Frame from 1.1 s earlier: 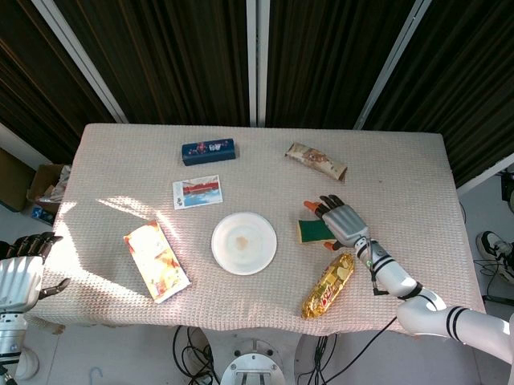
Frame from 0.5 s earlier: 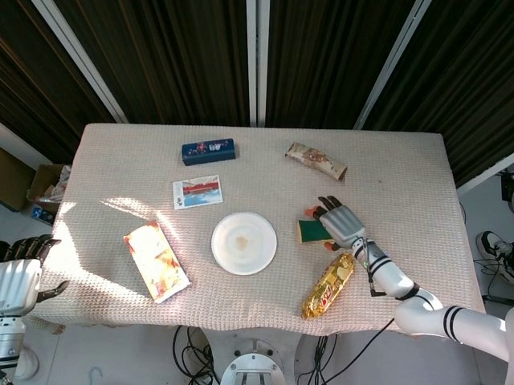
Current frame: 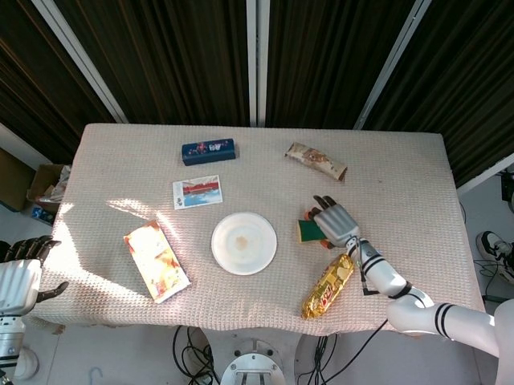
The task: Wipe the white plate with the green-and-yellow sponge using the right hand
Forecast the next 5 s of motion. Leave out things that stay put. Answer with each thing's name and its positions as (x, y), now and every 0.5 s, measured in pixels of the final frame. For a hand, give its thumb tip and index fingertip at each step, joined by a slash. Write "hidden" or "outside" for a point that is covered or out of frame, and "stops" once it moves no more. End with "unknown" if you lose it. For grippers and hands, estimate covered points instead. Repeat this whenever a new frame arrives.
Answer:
green-and-yellow sponge: (316, 230) (307, 221) (256, 233) (247, 225) (251, 223) (253, 218) (248, 220) (245, 221) (244, 221) stops
right robot hand: (322, 242)/(306, 217) (313, 230)/(296, 210) (259, 238)/(240, 225) (255, 231)/(237, 219) (258, 230)/(240, 218) (260, 226)/(241, 216) (254, 229)/(237, 217) (252, 231)/(235, 219) (251, 231)/(233, 220) stops

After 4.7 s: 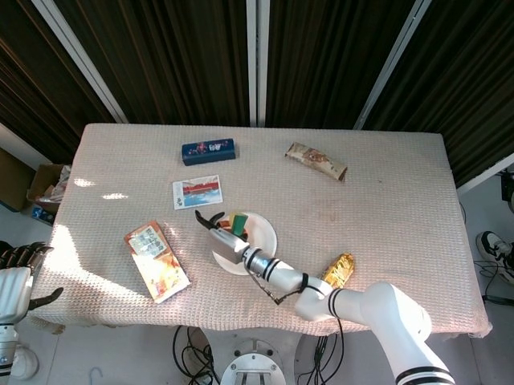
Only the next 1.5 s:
green-and-yellow sponge: (238, 224) (242, 217) (244, 217) (283, 201)
right robot hand: (245, 234)/(228, 223) (249, 227)/(233, 215) (251, 228)/(234, 216) (288, 211)/(272, 198)

